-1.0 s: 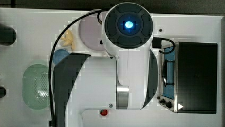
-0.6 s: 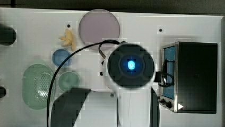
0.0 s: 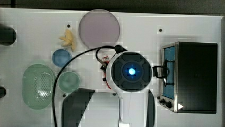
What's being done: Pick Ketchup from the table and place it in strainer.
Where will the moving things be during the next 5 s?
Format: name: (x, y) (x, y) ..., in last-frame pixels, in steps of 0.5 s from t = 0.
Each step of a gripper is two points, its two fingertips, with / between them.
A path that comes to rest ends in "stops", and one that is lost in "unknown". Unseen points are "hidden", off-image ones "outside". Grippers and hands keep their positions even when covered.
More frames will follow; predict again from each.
red ketchup bottle: (109, 73) (109, 73) (109, 73) (109, 73) (109, 73) (109, 71) (109, 69) hidden (72, 73) (33, 85) (32, 88)
gripper: (128, 86)/(110, 72) (125, 87)/(106, 84) (121, 75)/(105, 77) (119, 75)/(105, 78) (118, 76)/(104, 78) (117, 74)/(107, 76) (118, 73)/(107, 75) (110, 65)/(96, 69) (74, 73)/(60, 75) (36, 89)/(22, 90) (35, 94)/(22, 95)

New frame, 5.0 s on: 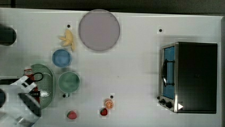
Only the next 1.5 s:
red ketchup bottle: (33, 88) (41, 87) (42, 87) hidden
gripper: (36, 93)/(22, 94) (45, 89)/(27, 89) (52, 65)/(31, 60) (107, 58)/(88, 44)

